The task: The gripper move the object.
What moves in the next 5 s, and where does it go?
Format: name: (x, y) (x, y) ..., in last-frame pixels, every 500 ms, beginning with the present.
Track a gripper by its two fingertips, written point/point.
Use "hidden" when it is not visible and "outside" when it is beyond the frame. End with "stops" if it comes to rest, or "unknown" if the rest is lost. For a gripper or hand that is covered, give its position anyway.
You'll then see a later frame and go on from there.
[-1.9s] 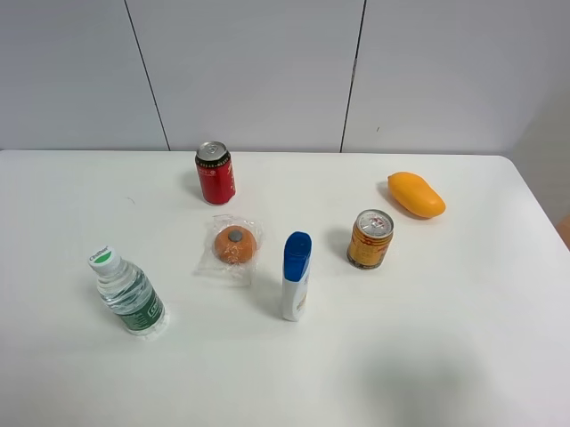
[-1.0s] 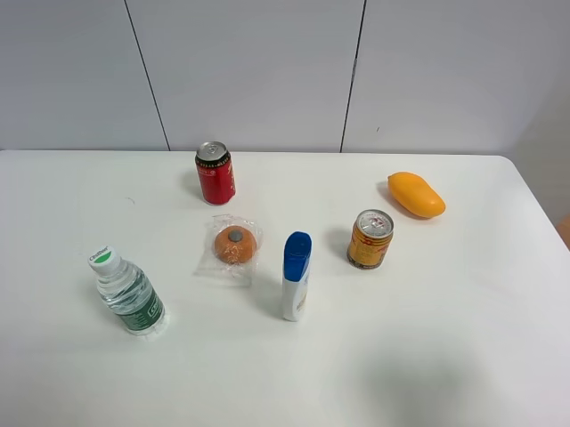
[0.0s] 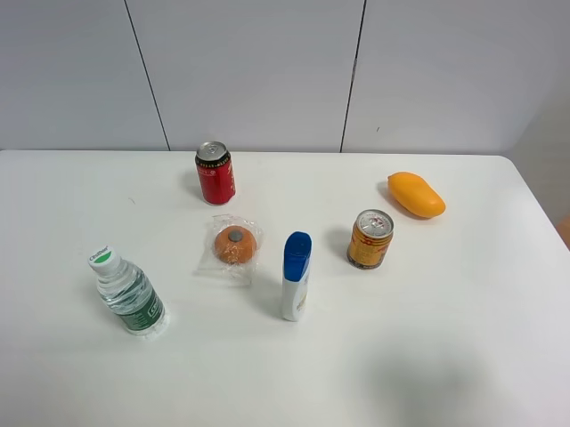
black robot gripper: outside outside outside outside (478, 138)/(537, 127) (404, 169)/(477, 155) (374, 205)/(439, 189) (358, 231)/(417, 214) (350, 242)/(407, 224) (348, 248)/(399, 232) (349, 247)/(395, 233)

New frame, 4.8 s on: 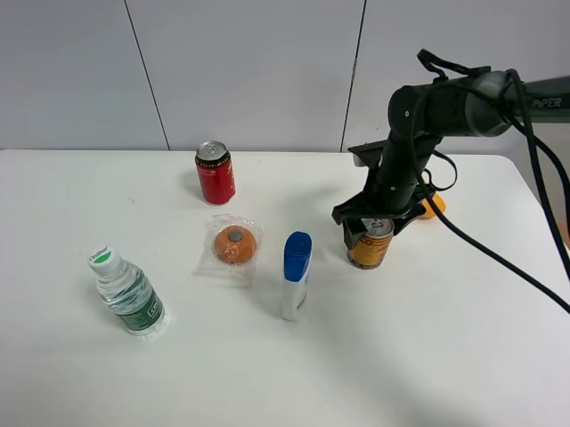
gold drink can: (370, 239) (370, 239) (370, 241) (373, 247) (376, 245) (373, 217) (360, 192) (337, 184) (306, 180) (297, 187) (295, 188)
black robot gripper: (349, 248)/(395, 234) (348, 246)/(394, 232) (352, 245)/(391, 233) (355, 250)/(395, 238) (358, 249)/(398, 237) (354, 220)/(397, 208) (342, 195)/(384, 183) (321, 187)/(360, 174) (290, 183)/(325, 172) (282, 191)/(316, 180) (279, 191)/(313, 180)

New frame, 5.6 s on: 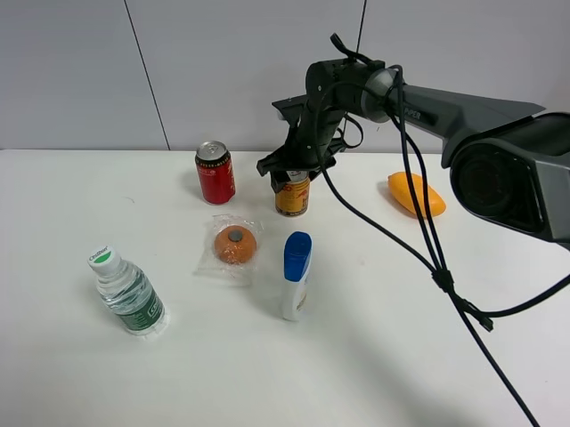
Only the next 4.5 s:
black robot gripper: (276, 192)/(310, 181) (276, 183)/(310, 171) (271, 181)/(319, 164) (282, 157)/(333, 135) (320, 120)/(379, 101) (377, 97)/(447, 80) (419, 117)/(497, 102) outside outside outside

